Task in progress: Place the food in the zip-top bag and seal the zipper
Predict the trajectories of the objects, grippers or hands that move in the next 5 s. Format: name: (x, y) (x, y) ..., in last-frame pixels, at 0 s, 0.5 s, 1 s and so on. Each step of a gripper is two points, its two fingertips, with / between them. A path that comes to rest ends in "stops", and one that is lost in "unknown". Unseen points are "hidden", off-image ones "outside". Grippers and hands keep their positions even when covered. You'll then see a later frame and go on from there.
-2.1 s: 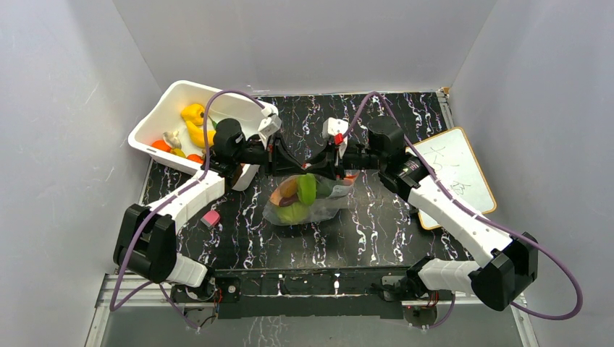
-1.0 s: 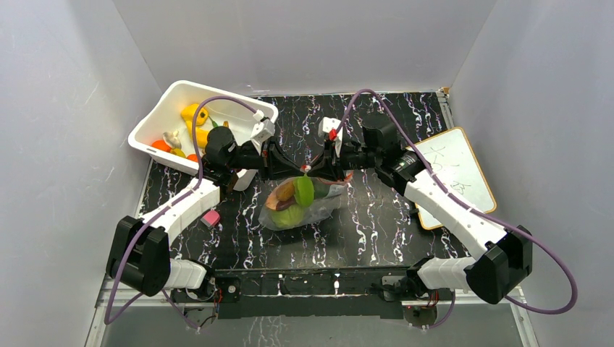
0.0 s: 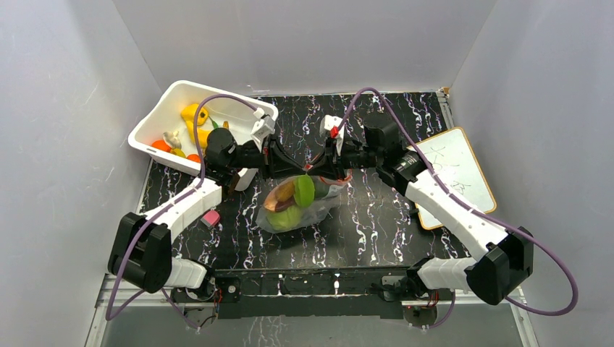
clear zip-top bag of toy food: (300, 202) (325, 201) (327, 204) (322, 204) (315, 204) (308, 204) (303, 203) (318, 204) stops
robot's left gripper: (306, 171)/(306, 171) (302, 163)/(302, 163) (310, 165)/(307, 179) (317, 176)/(317, 176) (315, 176)/(315, 176) (314, 174)/(314, 174) (311, 170)/(311, 170) (311, 157)/(311, 170) (318, 168)/(317, 176) (320, 171)/(320, 171) (319, 169)/(319, 169)
robot's right gripper: (308, 170)/(308, 169) (322, 173)/(322, 173) (317, 175)/(317, 174) (314, 173)/(314, 172) (317, 172)/(317, 171) (317, 171)/(317, 171) (318, 170)/(318, 169) (320, 169)/(320, 168) (317, 173)/(317, 172) (319, 173)/(319, 172) (324, 175)/(324, 175)

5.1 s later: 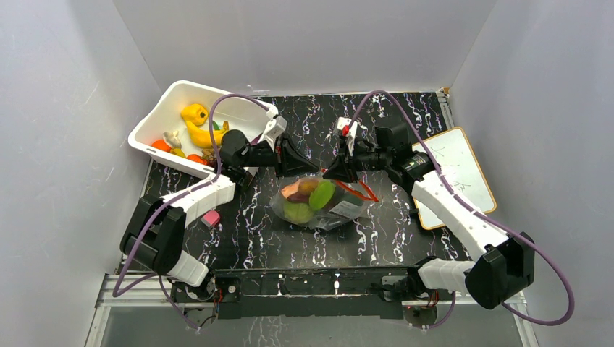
robot's left gripper: (319, 169)/(319, 169) (321, 169)/(319, 179) (324, 178)/(324, 178) (324, 179)/(324, 179) (322, 176)/(322, 176) (321, 176)/(321, 176) (318, 172)/(317, 174) (317, 165)/(316, 177) (319, 166)/(318, 174) (319, 168)/(319, 168) (317, 155)/(317, 155)

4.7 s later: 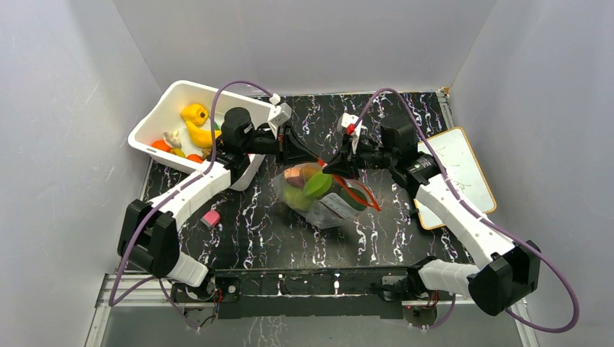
clear zip-top bag of toy food: (324, 195) (331, 200) (331, 204) (328, 203) (326, 202) (326, 201) (328, 199) (334, 197) (339, 196) (335, 196) (331, 196)
robot's left gripper: (318, 157)/(318, 157) (297, 128)/(297, 128) (314, 152)/(312, 163) (320, 165)/(318, 171) (322, 172)/(322, 172) (323, 170)/(323, 170) (323, 166)/(323, 166) (316, 152)/(316, 152) (296, 121)/(296, 121) (309, 146)/(306, 162) (322, 165)/(319, 173)
robot's right gripper: (323, 168)/(323, 168) (330, 178)/(331, 178) (328, 179)/(328, 178) (325, 176)/(325, 176) (323, 177)/(324, 172) (322, 173)/(324, 167) (322, 172)/(323, 171) (326, 169)/(326, 168) (337, 184)/(337, 183) (332, 178)/(333, 178) (326, 173)/(326, 172)

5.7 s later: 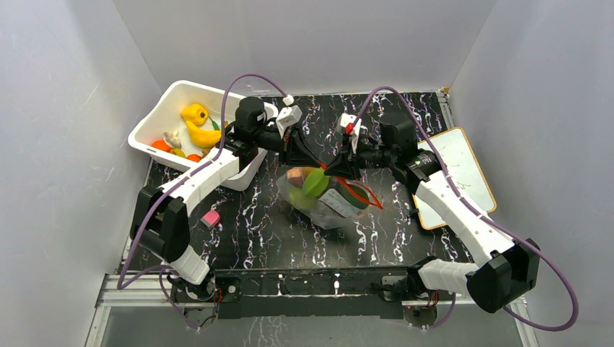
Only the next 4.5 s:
clear zip-top bag of toy food: (326, 197) (328, 188) (330, 186) (331, 182) (326, 179) (325, 178) (326, 176) (327, 173) (334, 171) (347, 176)
robot's left gripper: (322, 166)/(322, 166) (317, 153)/(317, 153) (309, 147)/(309, 147) (306, 142)/(306, 142) (302, 134)/(302, 134) (301, 133)/(301, 133) (281, 122)/(286, 128) (265, 119)/(283, 131) (253, 125)/(275, 134) (247, 126)/(270, 130)
robot's right gripper: (324, 171)/(324, 170) (329, 166)/(329, 165) (337, 168)/(338, 167) (345, 174)/(345, 173) (359, 178)/(360, 177) (357, 181)/(357, 181) (355, 185)/(356, 185) (365, 159)/(366, 159) (355, 150)/(382, 147) (362, 140)/(389, 145)

